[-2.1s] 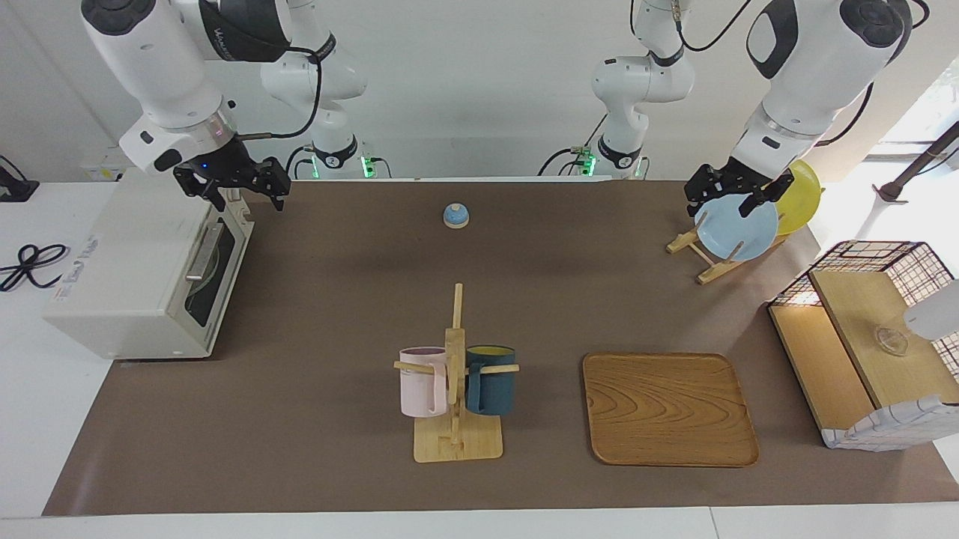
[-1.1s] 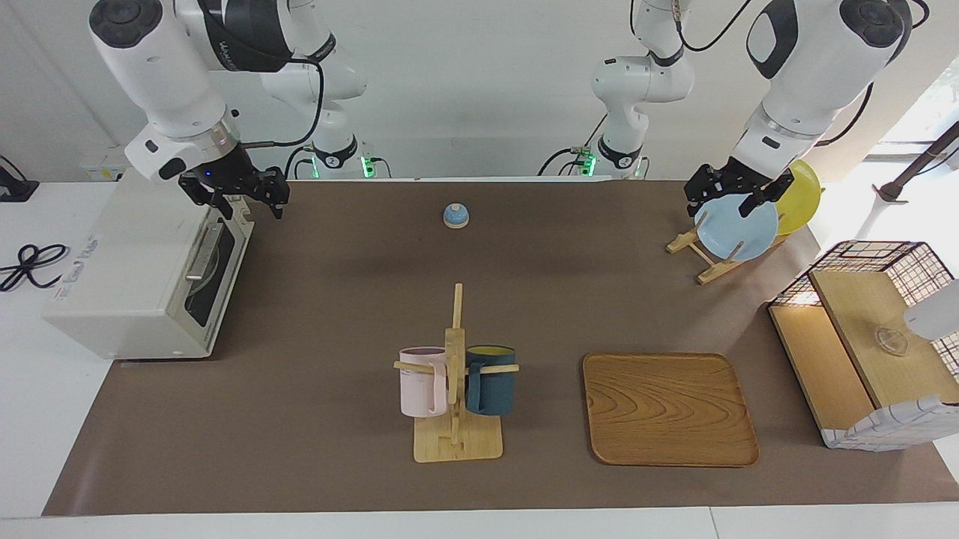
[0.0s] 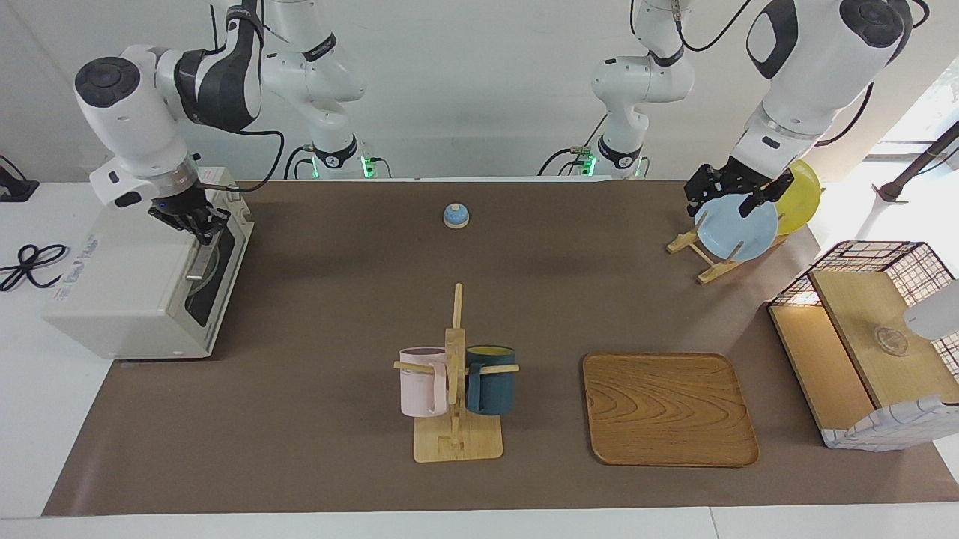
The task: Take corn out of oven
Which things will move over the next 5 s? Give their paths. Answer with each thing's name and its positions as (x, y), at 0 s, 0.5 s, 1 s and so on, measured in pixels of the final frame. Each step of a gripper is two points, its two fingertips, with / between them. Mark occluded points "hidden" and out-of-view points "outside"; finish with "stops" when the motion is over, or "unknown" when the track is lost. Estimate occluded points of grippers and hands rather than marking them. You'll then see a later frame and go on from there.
oven door with glass window: (213, 274) (213, 274) (213, 274) (219, 276) (236, 282) (252, 289) (261, 293) stops
yellow corn cob: hidden hidden hidden hidden hidden (204, 260) (214, 263) (217, 264) stops
robot's right gripper: (205, 241)/(206, 241) (201, 244)/(202, 244) (202, 245)/(202, 245) (209, 246)/(210, 246) (250, 257)/(250, 257) (291, 287)/(292, 287) (305, 303)/(305, 303) (319, 296)/(320, 296) (265, 265)/(284, 269) (254, 272)/(275, 273) (258, 272)/(262, 272)

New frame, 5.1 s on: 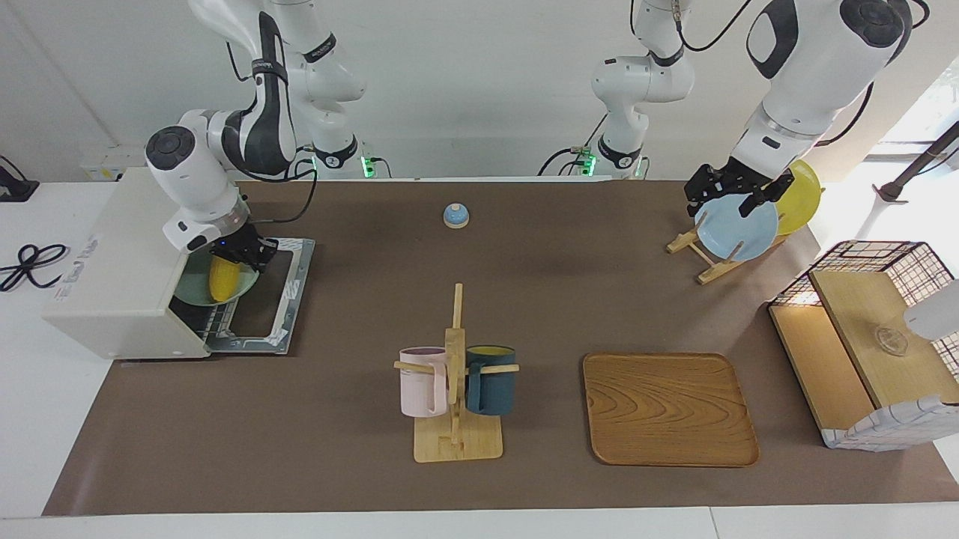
pale green plate: (216, 271) (268, 277) (339, 274) (447, 278) (454, 286) stops
yellow corn cob: (225, 265) (261, 269) (334, 267) (442, 274) (458, 283) stops
robot's left gripper: (695, 213)/(743, 212) (695, 213)/(743, 212) (694, 213)/(743, 212) (695, 213)/(743, 212) (695, 213)/(743, 213) (694, 215)/(743, 214) (628, 222)/(675, 224) (512, 239)/(555, 239) (446, 271)/(485, 273) (436, 286)/(474, 290) (439, 287)/(472, 290)
robot's right gripper: (259, 270)/(261, 270) (310, 263)/(311, 263) (384, 262)/(385, 263) (488, 276)/(489, 276) (490, 286)/(501, 288) (444, 287)/(461, 290) (349, 294)/(350, 295) (315, 303)/(315, 303) (318, 303)/(319, 303) (305, 300)/(306, 300) (291, 285)/(292, 285)

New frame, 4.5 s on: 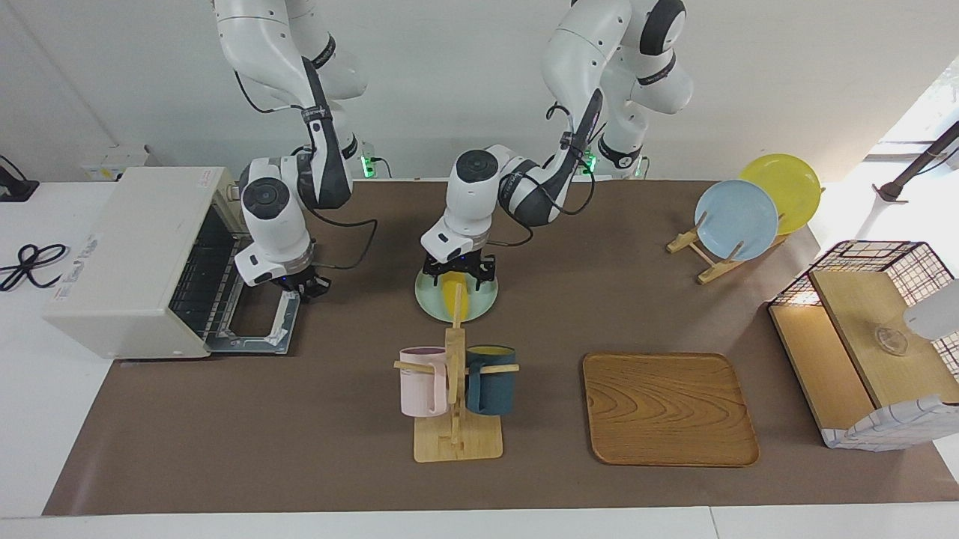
oven door with glass window: (262, 295) (247, 286) (225, 278) (213, 274) stops
yellow corn cob: (454, 284) (454, 284) (465, 288) (528, 296) (618, 318) (659, 367) (667, 399) stops
robot's left gripper: (436, 286)/(474, 290) (439, 287)/(472, 291) (445, 290)/(467, 293) (508, 283)/(533, 283) (619, 318)/(644, 317) (644, 376)/(668, 374) (659, 404)/(682, 400) (653, 405)/(682, 401) (649, 400)/(691, 395) (672, 344)/(718, 340) (695, 252)/(745, 249)
robot's right gripper: (305, 300)/(306, 300) (290, 284)/(291, 284) (210, 251)/(211, 251) (195, 249)/(204, 250) (193, 227)/(233, 229) (218, 216)/(270, 215) (240, 216)/(292, 211) (248, 213)/(301, 208) (246, 213)/(299, 207) (243, 211)/(298, 206) (238, 211)/(292, 206)

